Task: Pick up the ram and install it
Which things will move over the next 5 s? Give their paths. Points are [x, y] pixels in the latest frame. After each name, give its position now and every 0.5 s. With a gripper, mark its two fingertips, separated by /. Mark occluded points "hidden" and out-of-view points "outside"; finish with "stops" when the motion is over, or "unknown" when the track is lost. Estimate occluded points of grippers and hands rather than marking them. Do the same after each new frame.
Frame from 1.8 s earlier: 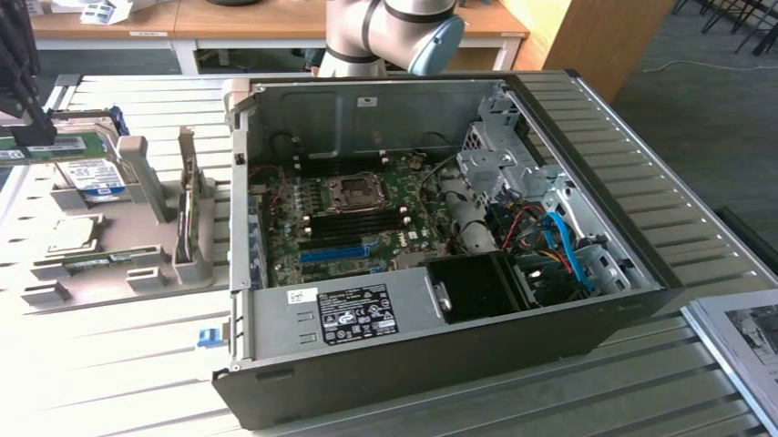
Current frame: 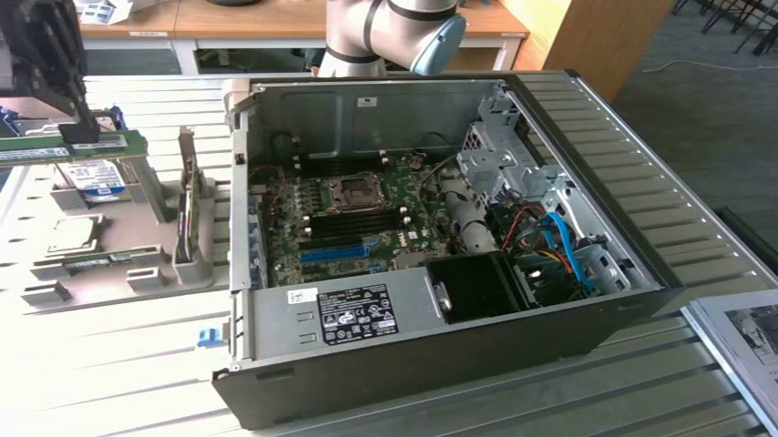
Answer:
green RAM stick: [57, 149] [67, 149] [77, 148] [88, 148] [100, 147] [111, 146] [122, 145] [134, 145] [145, 144] [157, 143] [170, 143]
black robot gripper: [83, 143]/[85, 138] [94, 143]/[97, 138] [106, 142]/[108, 137] [117, 142]/[120, 137] [129, 141]/[131, 136] [141, 140]/[143, 135] [153, 139]/[155, 134] [164, 139]/[166, 134] [175, 138]/[177, 133] [186, 137]/[188, 132] [198, 137]/[201, 132]

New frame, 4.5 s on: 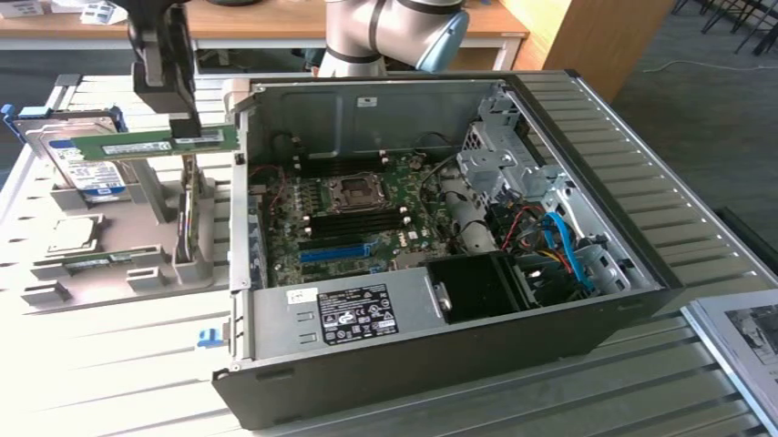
green RAM stick: [157, 143] [170, 143] [181, 142] [192, 141] [202, 140] [212, 140] [222, 140] [232, 140] [243, 139] [254, 138] [265, 137]
black robot gripper: [186, 137]/[188, 132] [198, 137]/[201, 132] [209, 136]/[212, 131] [220, 136]/[222, 131] [230, 135]/[232, 130] [240, 135]/[242, 130] [250, 134]/[252, 129] [260, 134]/[261, 129] [271, 133]/[273, 128] [283, 132]/[284, 127] [294, 131]/[295, 126]

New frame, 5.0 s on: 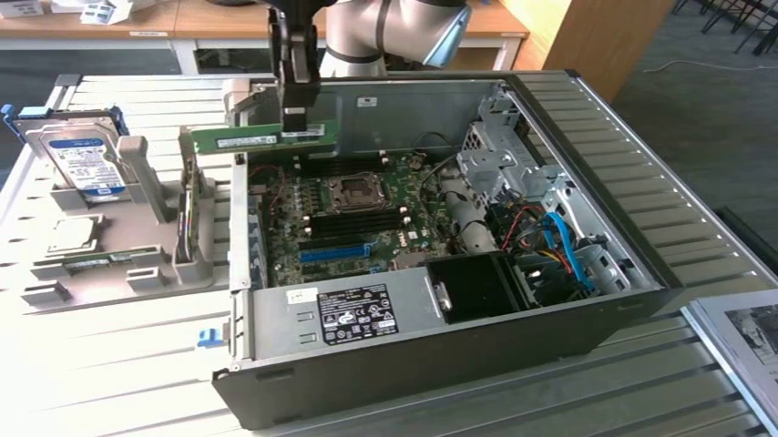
green RAM stick: [265, 137] [278, 137] [290, 136] [303, 136] [314, 135] [325, 135] [336, 135] [347, 134] [359, 134] [368, 133] [372, 132]
black robot gripper: [294, 131]/[295, 126] [307, 131]/[308, 126] [320, 130]/[320, 125] [332, 130]/[332, 125] [344, 129]/[344, 124] [356, 128]/[356, 124] [367, 128]/[367, 123] [378, 127]/[378, 122] [389, 126]/[389, 122] [398, 126]/[398, 121] [403, 126]/[403, 121]

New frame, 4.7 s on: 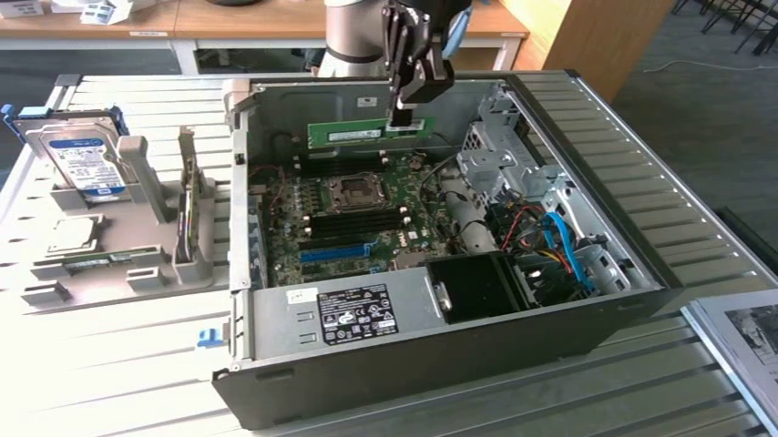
green RAM stick: [371, 132] [373, 132] [374, 134] [374, 137] [373, 142] [372, 147] [371, 151] stops
black robot gripper: [401, 126]/[401, 121] [404, 126]/[404, 121] [404, 128]/[404, 123] [404, 131]/[404, 126] [403, 135]/[403, 131] [402, 140]/[402, 135] [401, 144]/[401, 139] stops

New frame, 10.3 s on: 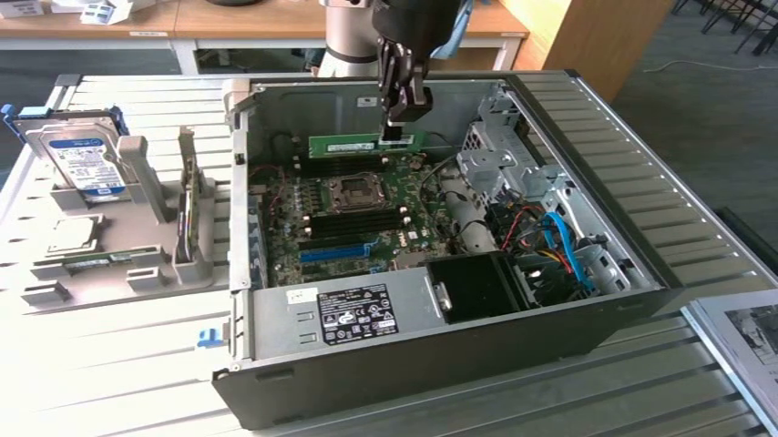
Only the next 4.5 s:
green RAM stick: [366, 144] [366, 145] [366, 146] [366, 150] [366, 154] [366, 158] [366, 162] [366, 167] stops
black robot gripper: [391, 141]/[391, 136] [391, 141]/[391, 137] [391, 142]/[391, 137] [391, 145]/[391, 140] [391, 149]/[391, 144] [390, 153]/[390, 148] [390, 158]/[390, 154] [390, 162]/[390, 157] [390, 166]/[390, 161] [389, 169]/[389, 164]

